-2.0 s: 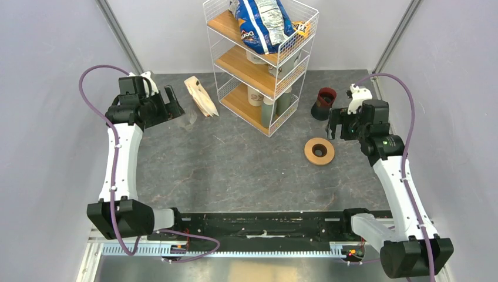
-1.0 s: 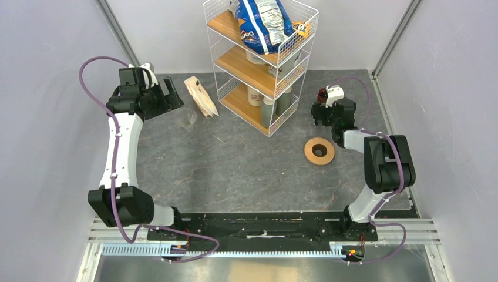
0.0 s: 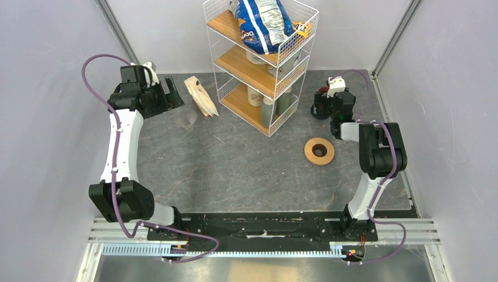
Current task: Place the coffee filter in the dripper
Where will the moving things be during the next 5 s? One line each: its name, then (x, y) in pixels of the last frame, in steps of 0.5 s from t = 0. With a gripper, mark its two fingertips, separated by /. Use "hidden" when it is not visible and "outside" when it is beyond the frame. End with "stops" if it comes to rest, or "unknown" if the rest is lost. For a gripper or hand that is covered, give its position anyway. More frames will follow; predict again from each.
dark carafe with red rim: (324, 104) (325, 103) (327, 109) (312, 130) (275, 157) (256, 163) (253, 162) stops
robot's left gripper: (162, 111)/(183, 103) (162, 111)/(183, 103) (162, 110)/(183, 103) (167, 114)/(187, 106) (167, 116)/(186, 108) (166, 116)/(185, 107) (166, 116)/(185, 107) (168, 116)/(186, 107) (169, 117)/(187, 108) (172, 116)/(190, 108) (174, 115)/(192, 108)
robot's right gripper: (317, 101)/(336, 98) (318, 101)/(334, 98) (323, 106)/(340, 102) (303, 135)/(316, 123) (268, 166)/(274, 151) (249, 166)/(254, 150) (246, 168)/(252, 148) (252, 171)/(258, 150) (277, 173)/(285, 152) (304, 153)/(320, 143) (331, 140)/(346, 140)

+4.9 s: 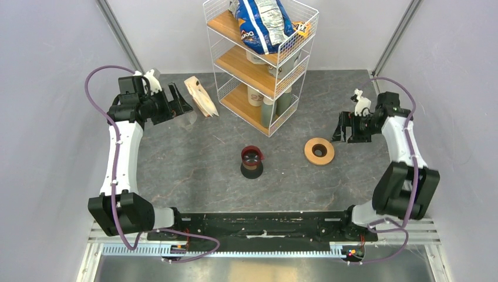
wooden ring holder: (319, 151) (319, 151) (318, 150) (316, 149) (310, 145) (284, 148) (266, 145) (256, 145) (255, 149) (254, 151) (252, 152)
robot's left gripper: (174, 115)/(191, 108) (177, 116)/(194, 113) (177, 116)/(195, 113) (178, 116)/(195, 113) (178, 116)/(195, 113) (185, 115)/(200, 113) (186, 120)/(201, 117) stops
robot's right gripper: (330, 141)/(346, 141) (328, 144)/(338, 147) (327, 146)/(334, 149) (327, 147)/(328, 147) (327, 137)/(327, 137) (299, 143)/(299, 143) (275, 139)/(275, 139) (269, 142)/(269, 142) (268, 146)/(268, 146) (267, 148)/(267, 148) (265, 148)/(265, 148)

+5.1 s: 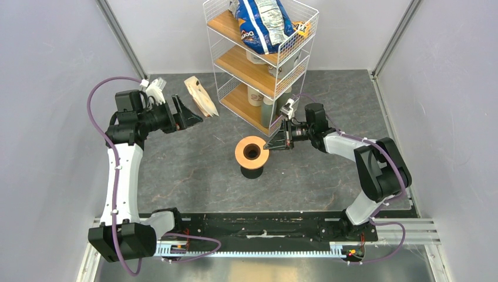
robot's left gripper: (187, 122)/(201, 119) (187, 122)/(201, 119) (188, 123)/(201, 119) (185, 123)/(200, 118) (207, 142)/(219, 141) (226, 151)/(236, 150) (232, 150)/(240, 149) (234, 149)/(240, 148) (235, 150)/(240, 149) (227, 149)/(238, 148) (184, 131)/(198, 124)
robot's right gripper: (265, 148)/(265, 148) (264, 148)/(264, 148) (264, 148)/(266, 151) (265, 149)/(270, 152) (271, 154)/(278, 155) (269, 153)/(274, 154) (265, 152)/(269, 153) (264, 152)/(266, 152) (263, 151)/(265, 151) (262, 150)/(268, 152) (280, 142)/(290, 144)

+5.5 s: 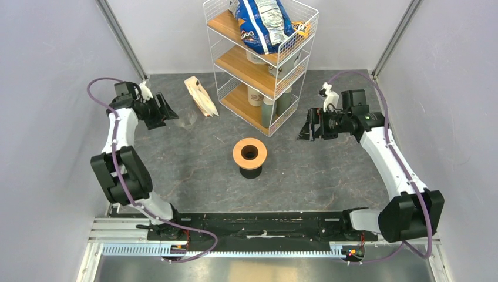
clear glass dripper: (187, 118) (187, 118) (187, 118) (222, 129) (246, 141) (251, 143) stops
robot's left gripper: (166, 123)/(177, 117) (172, 126)/(180, 121) (180, 122)/(180, 122) (214, 124)/(214, 124) (243, 140)/(243, 140) (242, 140)/(242, 140) (243, 141)/(243, 141) (238, 140)/(245, 141) (230, 142)/(235, 142) (235, 142)/(239, 142) (238, 144)/(241, 143)
robot's right gripper: (297, 138)/(312, 136) (303, 133)/(320, 131) (302, 135)/(318, 131) (303, 146)/(316, 136) (303, 149)/(315, 139) (303, 149)/(315, 139) (303, 151)/(315, 140) (302, 150)/(315, 141) (282, 154)/(292, 151) (270, 147)/(275, 147) (265, 147)/(270, 147)

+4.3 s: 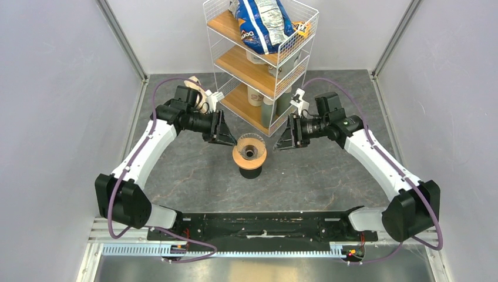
robot's right gripper: (274, 148)/(279, 148) (267, 147)/(272, 147) (264, 147)/(267, 147) (262, 146)/(264, 146) (261, 145)/(262, 145) (261, 144)/(261, 144) (260, 143)/(261, 144) (260, 143)/(261, 143) (260, 142)/(261, 143) (259, 141)/(263, 142) (256, 140)/(265, 140)

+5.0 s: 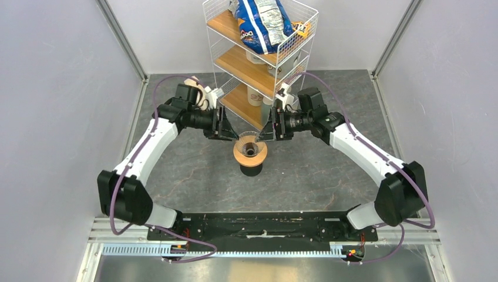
white paper coffee filter: (203, 98) (203, 98) (203, 98) (203, 98) (203, 98) (203, 98) (203, 98) (204, 99) (194, 87) (217, 107) (233, 135)
robot's left gripper: (232, 138)/(238, 137) (193, 104)/(202, 101) (195, 94)/(201, 91) (208, 95)/(213, 93) (207, 98)/(212, 97) (208, 100)/(213, 98) (210, 101)/(210, 101) (207, 97)/(207, 97) (197, 86)/(197, 86) (214, 112)/(214, 112) (226, 145)/(226, 145)
robot's right gripper: (256, 140)/(266, 140) (278, 132)/(291, 132) (281, 133)/(296, 133) (282, 133)/(296, 133) (282, 132)/(297, 132) (283, 131)/(298, 131) (284, 130)/(298, 131) (283, 130)/(298, 131) (284, 129)/(298, 128) (280, 130)/(292, 113) (279, 140)/(283, 112)

